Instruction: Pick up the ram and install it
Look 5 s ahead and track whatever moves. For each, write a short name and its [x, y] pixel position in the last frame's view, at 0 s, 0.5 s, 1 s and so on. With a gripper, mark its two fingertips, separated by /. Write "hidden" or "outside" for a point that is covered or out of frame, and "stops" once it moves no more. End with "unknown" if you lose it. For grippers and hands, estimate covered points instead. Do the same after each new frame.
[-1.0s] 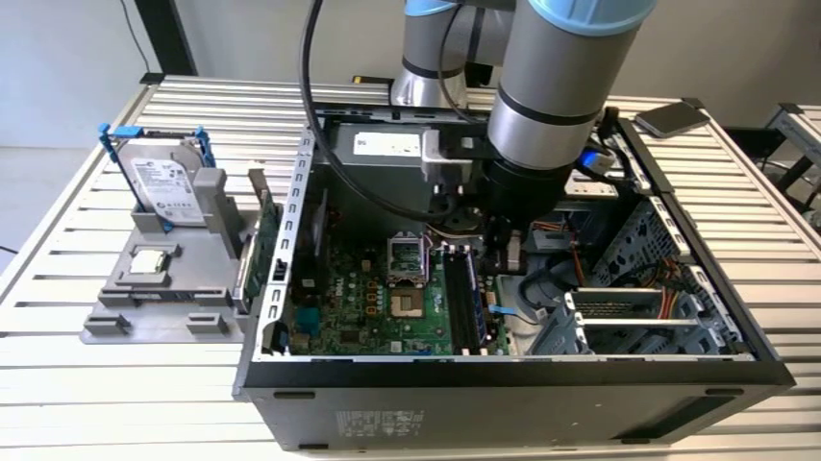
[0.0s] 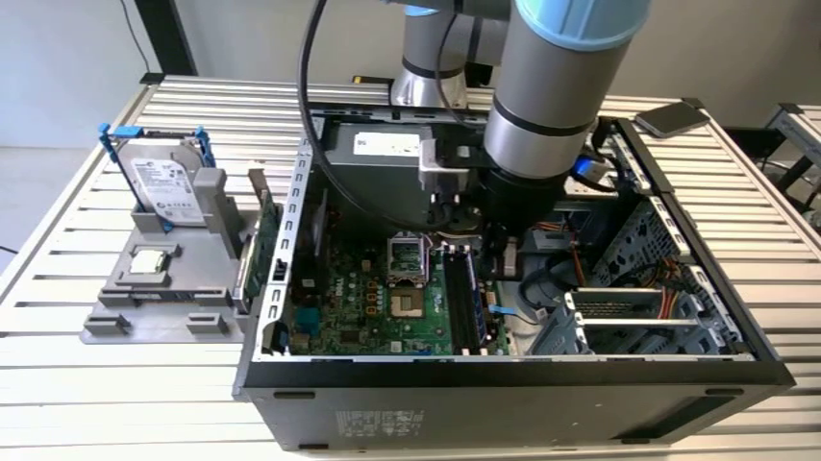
gripper: [485, 275]/[485, 275] [480, 279]/[480, 279] [474, 284]/[474, 284] [474, 282]/[474, 282] [479, 281]/[479, 281] [480, 284]/[480, 284] [478, 288]/[478, 288] [477, 292]/[477, 292] [480, 284]/[480, 284] [484, 273]/[484, 273] [488, 261]/[488, 261]

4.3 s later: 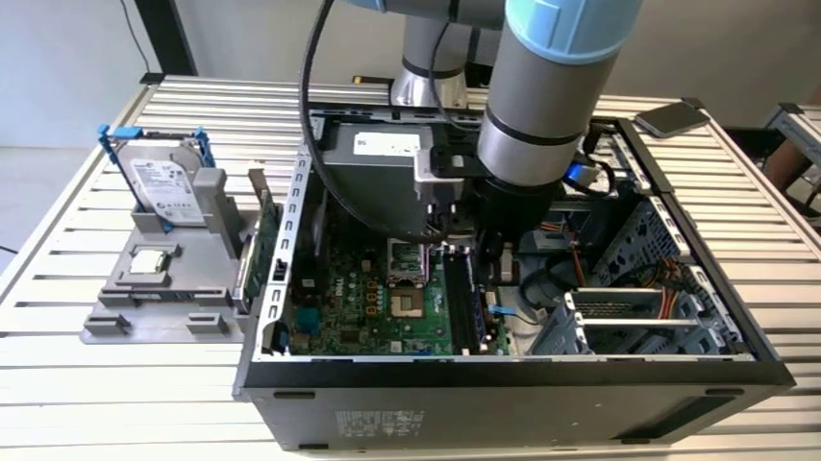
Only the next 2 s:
gripper: [482, 278]/[482, 278] [486, 266]/[486, 266] [491, 254]/[491, 254] [496, 241]/[496, 241] [499, 232]/[499, 232]

